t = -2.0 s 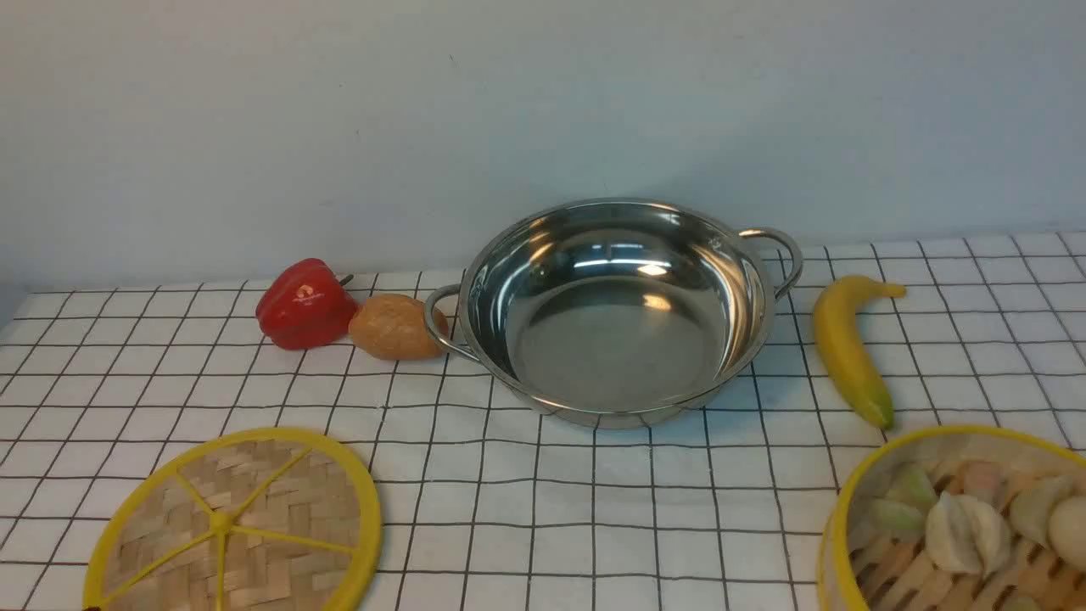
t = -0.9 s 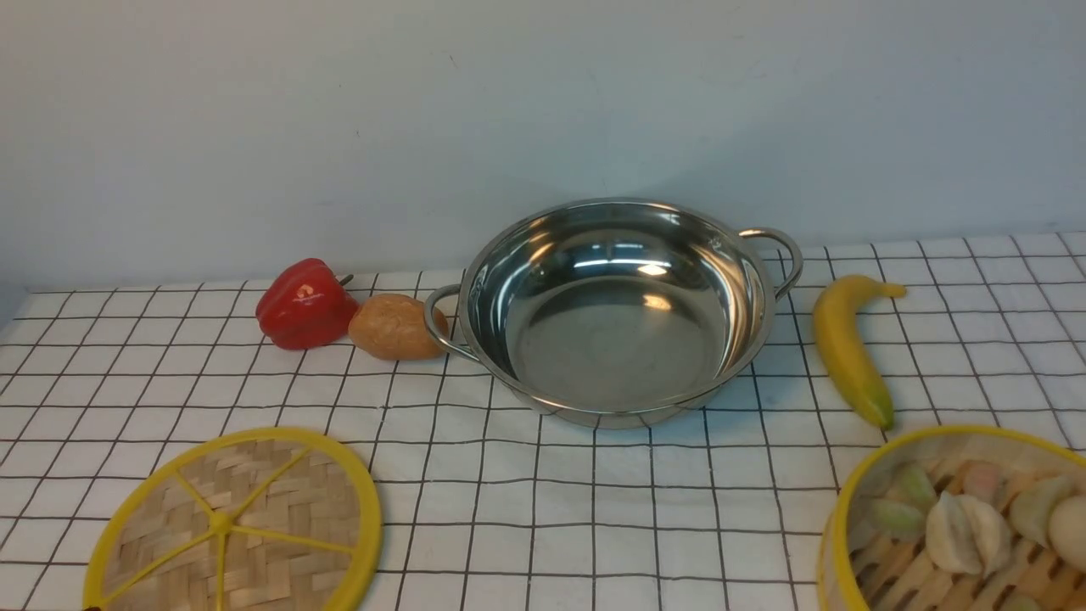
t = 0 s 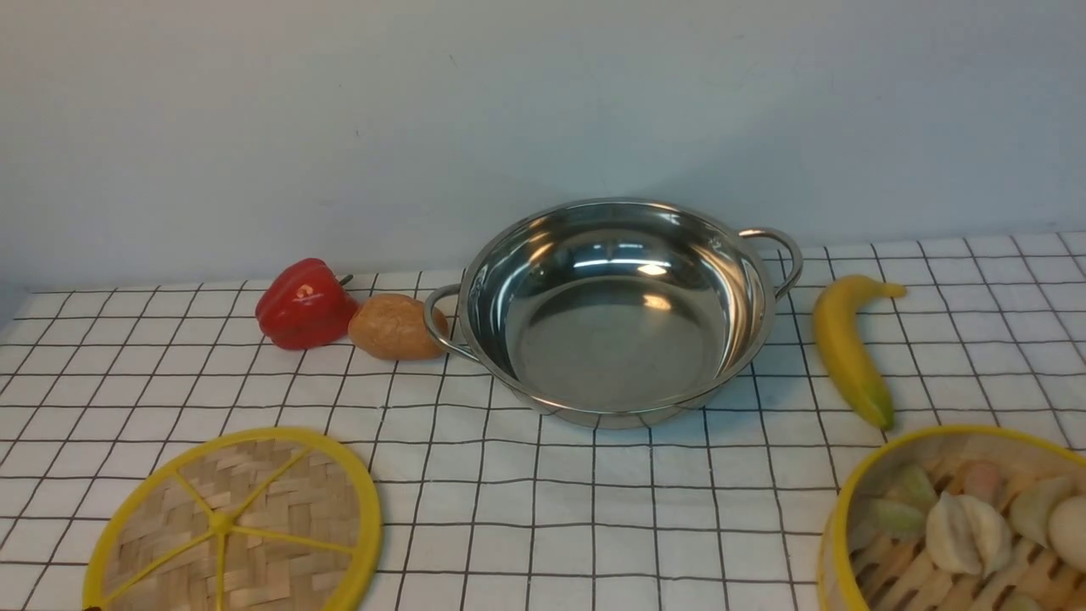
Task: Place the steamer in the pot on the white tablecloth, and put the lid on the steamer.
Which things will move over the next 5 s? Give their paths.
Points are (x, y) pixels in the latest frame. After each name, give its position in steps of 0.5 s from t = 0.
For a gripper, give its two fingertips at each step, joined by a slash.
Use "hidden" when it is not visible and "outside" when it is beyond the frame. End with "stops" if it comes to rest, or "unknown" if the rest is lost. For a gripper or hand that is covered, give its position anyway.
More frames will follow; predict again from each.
bamboo steamer with dumplings: (979, 552) (979, 552) (979, 552) (979, 552) (979, 552) (982, 552) (1012, 517) (911, 330) (721, 198) (655, 277) (619, 283)
robot's right gripper: outside (1066, 609)/outside outside (846, 588)/(883, 576) outside/(892, 596) outside outside (873, 459)/(879, 451) (686, 297)/(688, 289) (679, 366)/(678, 359) (644, 375)/(642, 367)

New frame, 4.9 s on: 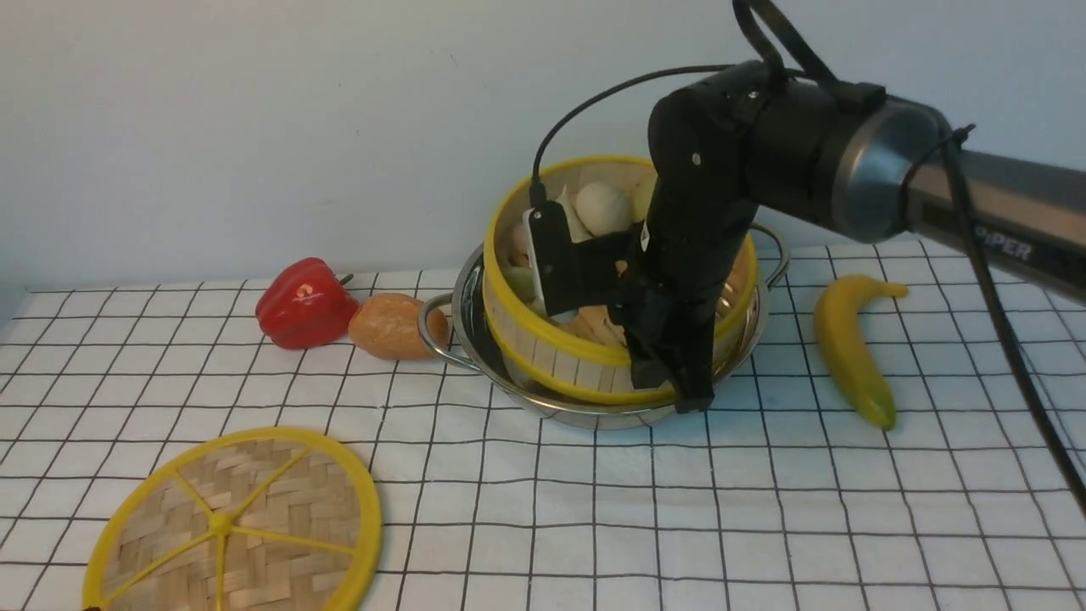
bamboo steamer with dumplings: (619, 283) (619, 283) (618, 283) (617, 286) (614, 297) (610, 308) stops
robot's right gripper: (646, 373)/(645, 365) (636, 360)/(634, 352) (638, 377)/(636, 370) (638, 373)/(636, 365) (637, 383)/(633, 359) (644, 388)/(638, 348) (646, 368)/(647, 299) (682, 292)/(703, 236) outside outside outside

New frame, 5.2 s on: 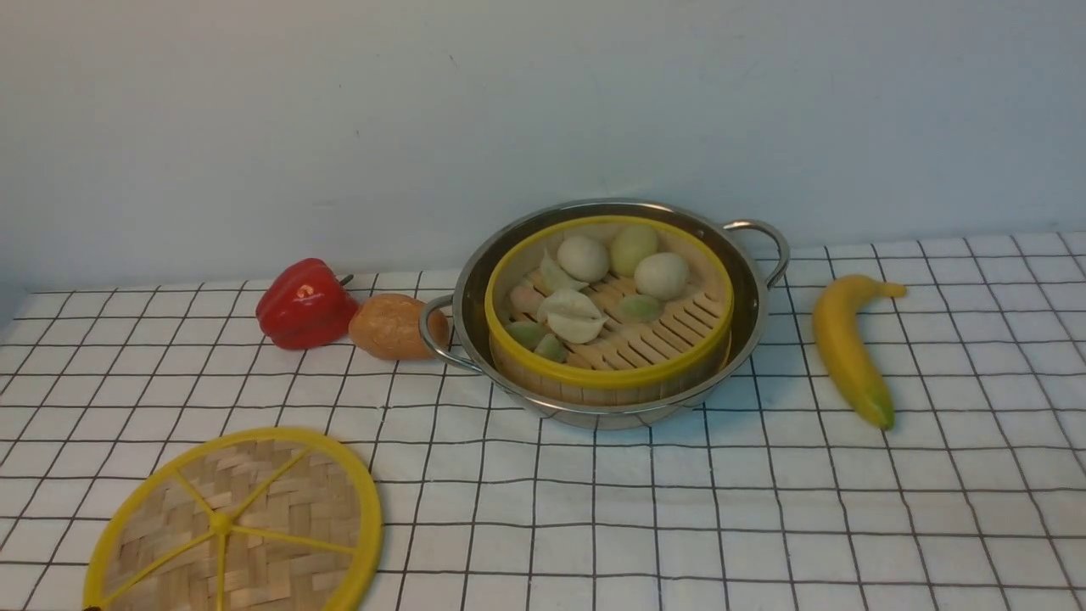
robot's left gripper: outside outside outside outside outside outside/(63, 560) outside/(9, 518) (41, 562)/(147, 545) (144, 555)/(228, 561) (161, 524)/(237, 534) (187, 512)/(225, 516)

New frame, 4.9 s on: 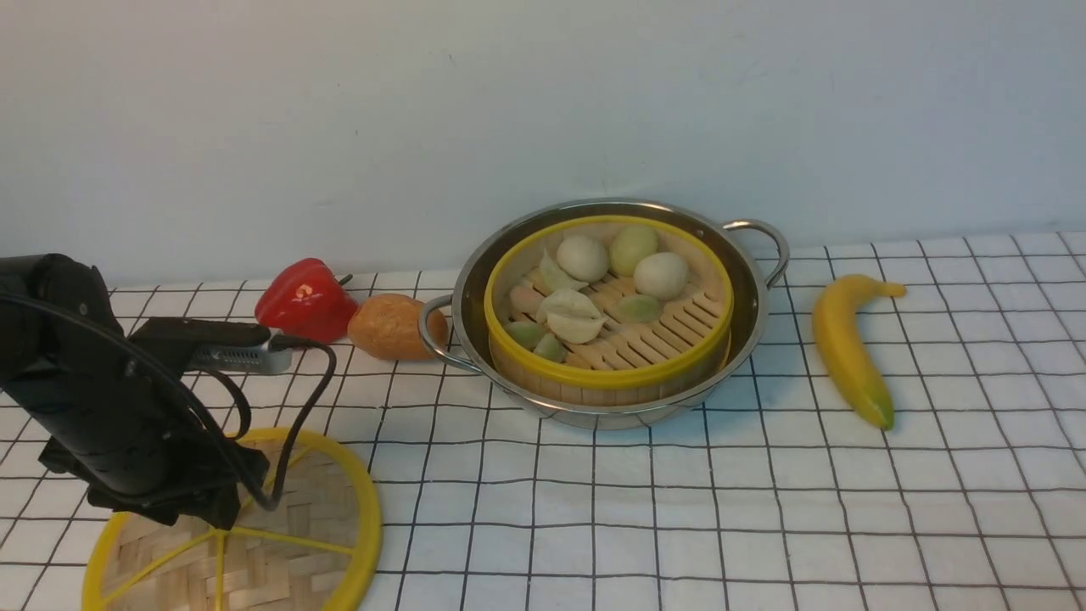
yellow-rimmed woven lid: (233, 536) (233, 536) (222, 525) (208, 511) (269, 453) (442, 331) (581, 235) (585, 250) (593, 275) (603, 288) (606, 269)
robot's left gripper: (181, 511)/(230, 516) (199, 510)/(254, 514) (209, 525)/(251, 529) (208, 538)/(223, 539) (155, 347)/(171, 350) (449, 236)/(457, 246) (551, 209)/(556, 219) (557, 216)/(561, 227) (567, 248)/(568, 260) (592, 259)/(592, 271) (593, 226)/(593, 238)

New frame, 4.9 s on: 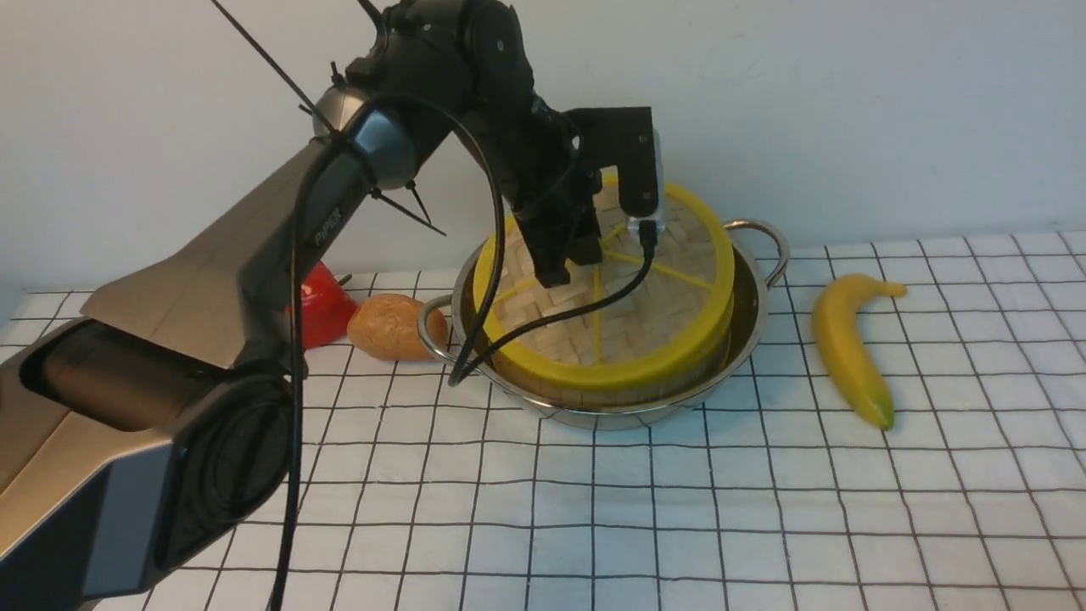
yellow-rimmed woven lid: (604, 280) (614, 226) (609, 238) (603, 251) (597, 263) (601, 258) (603, 264) (606, 276) (609, 285) stops
robot's left gripper: (591, 249)/(591, 261) (591, 196)/(593, 208) (562, 115)/(568, 127) (545, 196)/(554, 205) (572, 229)/(576, 240) (578, 236)/(581, 248) (582, 220)/(585, 232) (589, 252)/(591, 264) (600, 245)/(601, 257) (604, 237)/(606, 260) (547, 90)/(594, 153)

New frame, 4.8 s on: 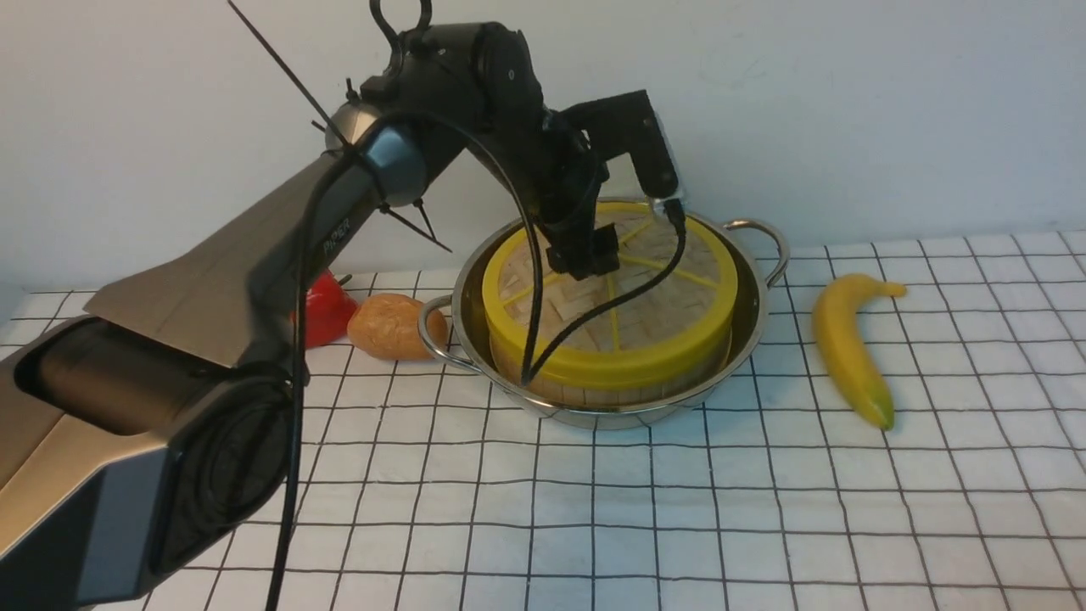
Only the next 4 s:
robot's left gripper: (591, 204)/(609, 264) outside outside (69, 303)/(105, 305) outside/(17, 582) outside outside stops

